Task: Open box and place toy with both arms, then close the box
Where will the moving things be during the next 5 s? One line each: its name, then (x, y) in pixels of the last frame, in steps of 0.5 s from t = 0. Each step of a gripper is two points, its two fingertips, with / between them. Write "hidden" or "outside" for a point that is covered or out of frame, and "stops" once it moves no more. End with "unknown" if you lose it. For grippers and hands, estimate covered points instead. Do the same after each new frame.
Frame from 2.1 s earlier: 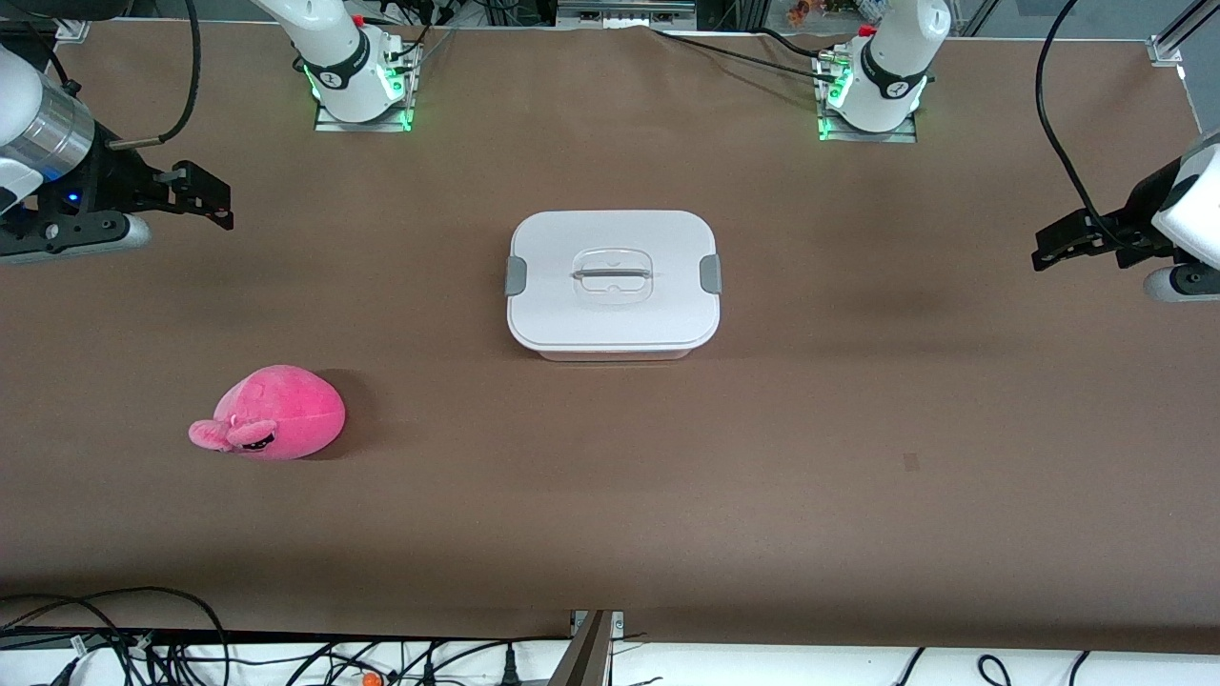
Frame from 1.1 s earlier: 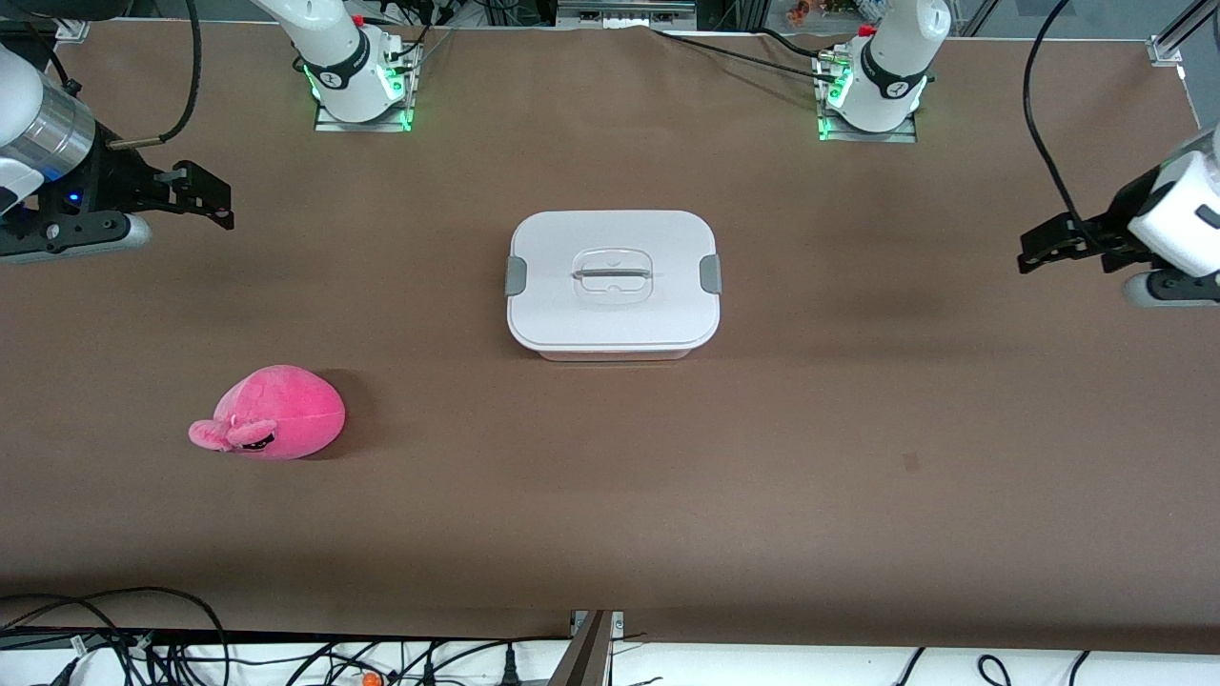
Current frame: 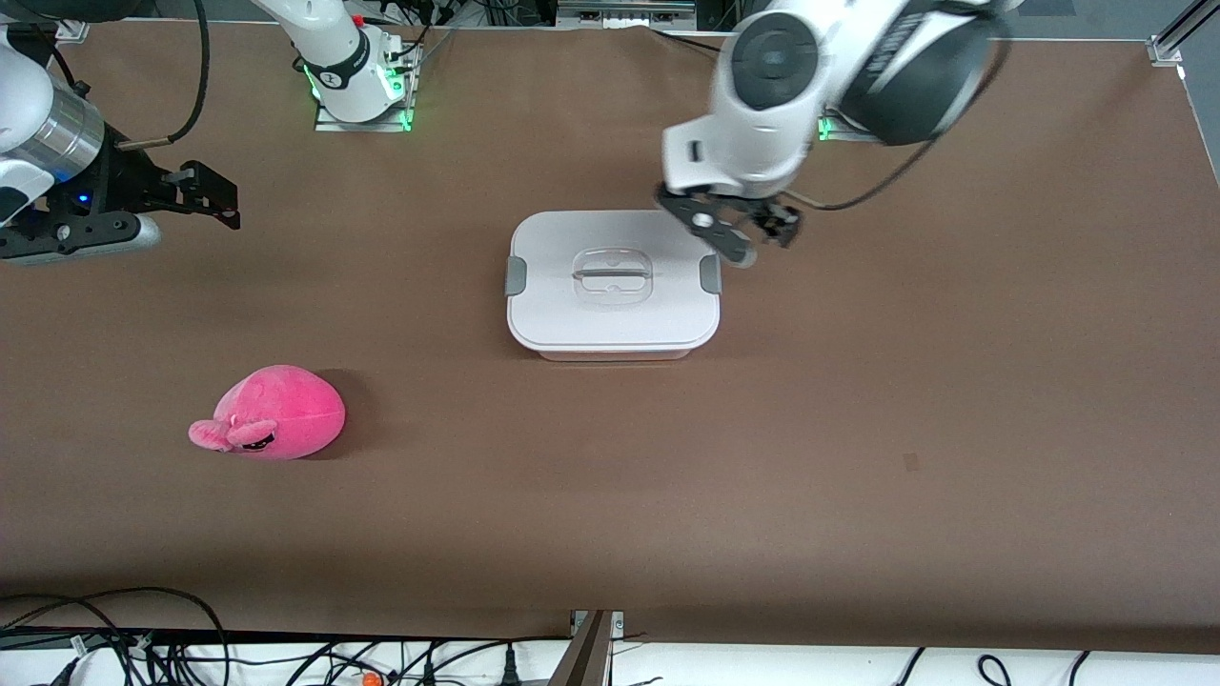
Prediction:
white box lid with grey clips: (612, 280) (612, 280) (612, 280) (612, 280) (612, 280) (617, 278) (631, 272) (732, 277) (904, 307) (1036, 326) (1068, 337)
robot's left gripper: (713, 194)/(764, 234) (640, 220)/(671, 268) (614, 251)/(628, 302) (612, 253)/(623, 304) (609, 260)/(617, 292) (611, 267)/(612, 271) (625, 254)/(626, 258) (719, 255)/(721, 260) (908, 285)/(911, 290) (1059, 313)/(1061, 318) (1087, 328)/(1088, 333)
robot's right gripper: (157, 234)/(233, 223) (170, 240)/(246, 228) (173, 243)/(249, 231) (167, 243)/(243, 232) (166, 243)/(242, 232) (166, 243)/(242, 232) (166, 243)/(242, 232) (166, 243)/(242, 232) (154, 269)/(232, 254) (174, 354)/(237, 341) (190, 387)/(248, 377)

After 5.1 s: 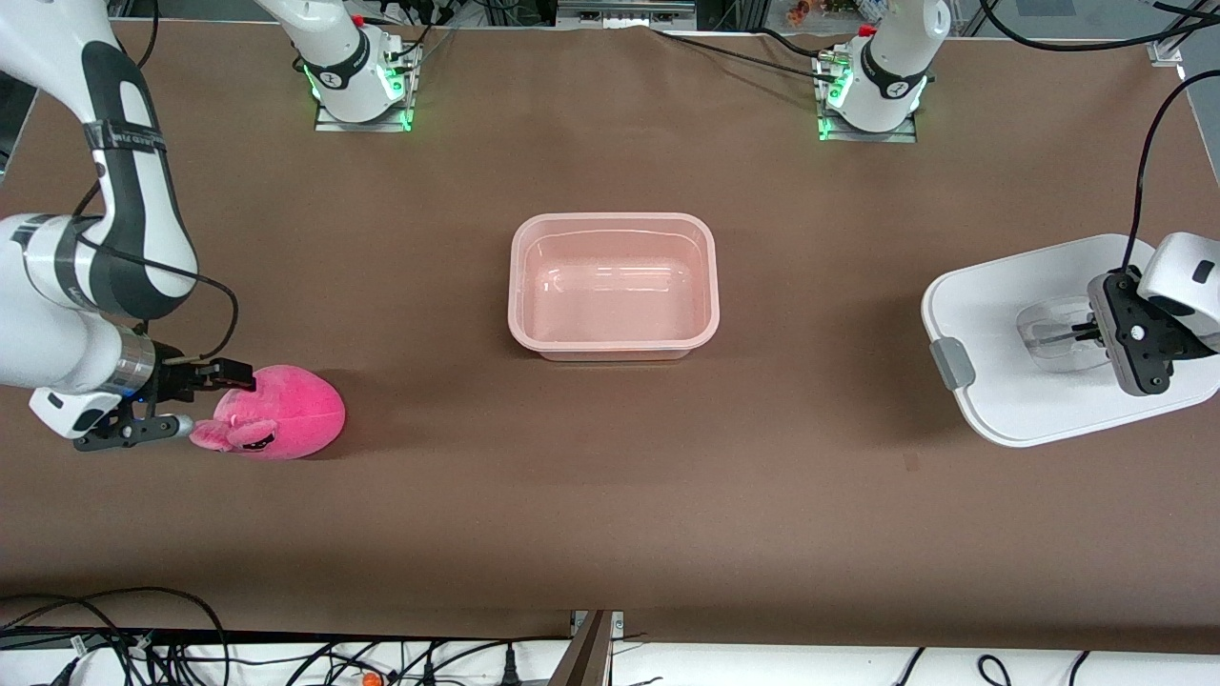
white box lid with grey clips: (1075, 339) (1072, 341) (1068, 341) (1067, 341) (1067, 341) (1067, 341) (1067, 340) (1066, 339) (1065, 337) (1055, 334) (987, 331)
pink plush toy: (271, 412) (271, 412) (274, 412) (307, 383) (405, 306) (492, 257) (519, 270) (545, 283) (576, 294) (601, 300) (611, 299)
robot's left gripper: (1085, 329)/(1086, 334) (1082, 329)/(1084, 334) (1079, 329)/(1081, 334) (1078, 329)/(1080, 335) (1078, 329)/(1080, 334) (1078, 329)/(1080, 334) (1079, 329)/(1080, 334) (1078, 328)/(1080, 333) (1077, 325)/(1079, 330) (1075, 323)/(1077, 328) (1004, 323)/(1005, 328)
robot's right gripper: (194, 395)/(251, 385) (214, 406)/(264, 398) (244, 404)/(253, 402) (276, 386)/(280, 384) (369, 298)/(373, 295) (491, 225)/(493, 220) (534, 232)/(535, 227) (557, 262)/(559, 258) (587, 287)/(588, 283) (595, 319)/(613, 281) (555, 300)/(597, 255)

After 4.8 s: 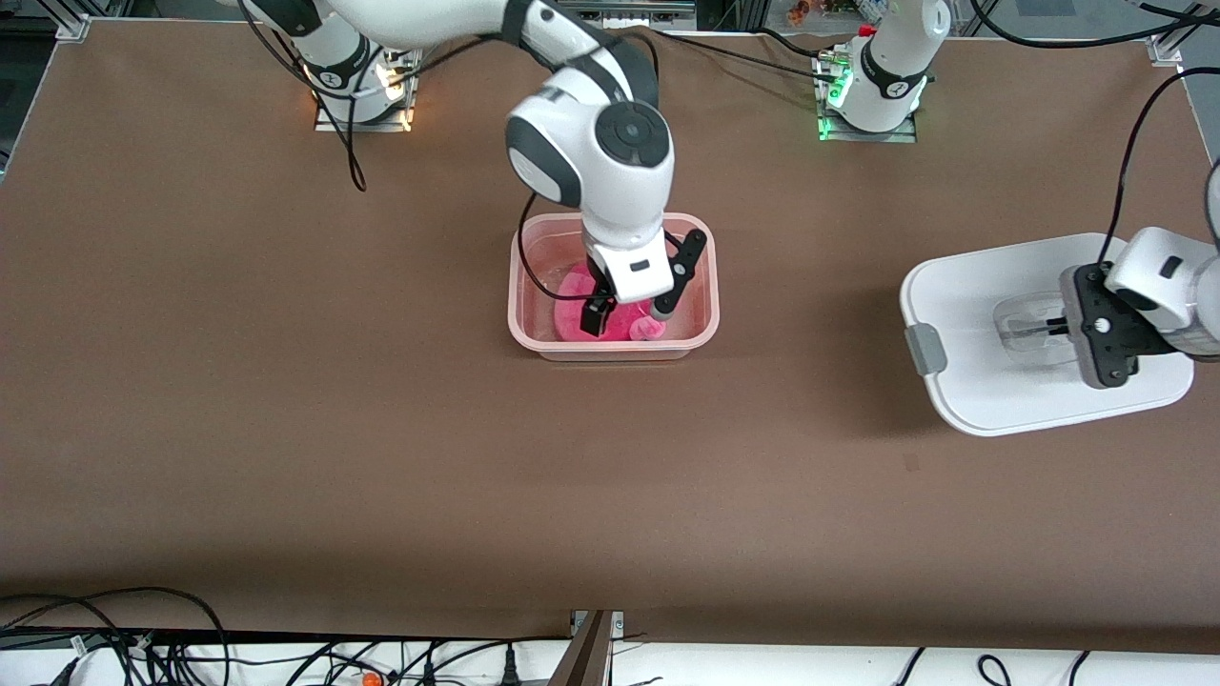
white box lid with grey clips: (1047, 333) (926, 328) (781, 313) (666, 282) (623, 278) (618, 278) stops
robot's left gripper: (1059, 324)/(1060, 329) (936, 318)/(936, 323) (786, 304)/(786, 309) (661, 270)/(661, 274) (624, 268)/(624, 272) (614, 262)/(615, 266) stops
robot's right gripper: (597, 326)/(623, 278) (491, 296)/(547, 257) (345, 272)/(421, 241) (210, 240)/(290, 222) (172, 252)/(250, 242) (151, 240)/(225, 235) (156, 244)/(231, 238) stops

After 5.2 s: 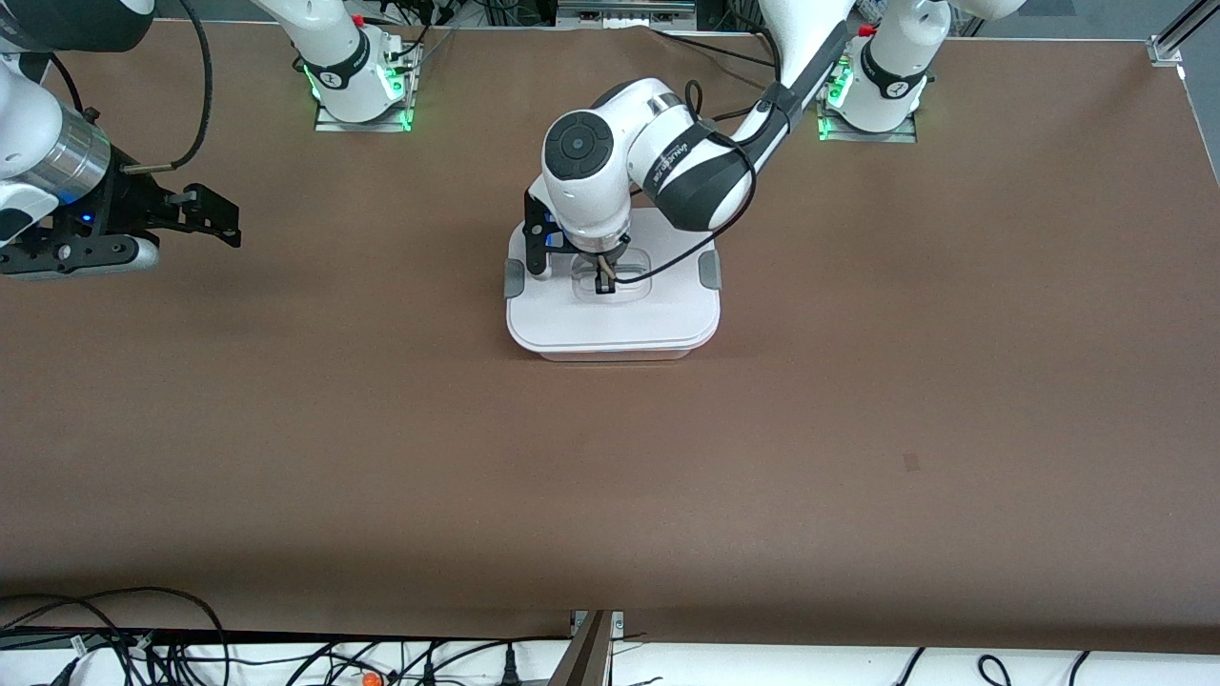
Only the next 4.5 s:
robot's left gripper: (609, 268)/(610, 272) (611, 268)/(611, 272) (612, 270)/(612, 274) (612, 272)/(612, 278) (613, 262)/(619, 297) (708, 284)/(742, 342) (890, 369)/(952, 420) (1089, 313)/(1184, 343) (1053, 265)/(1135, 269) unknown

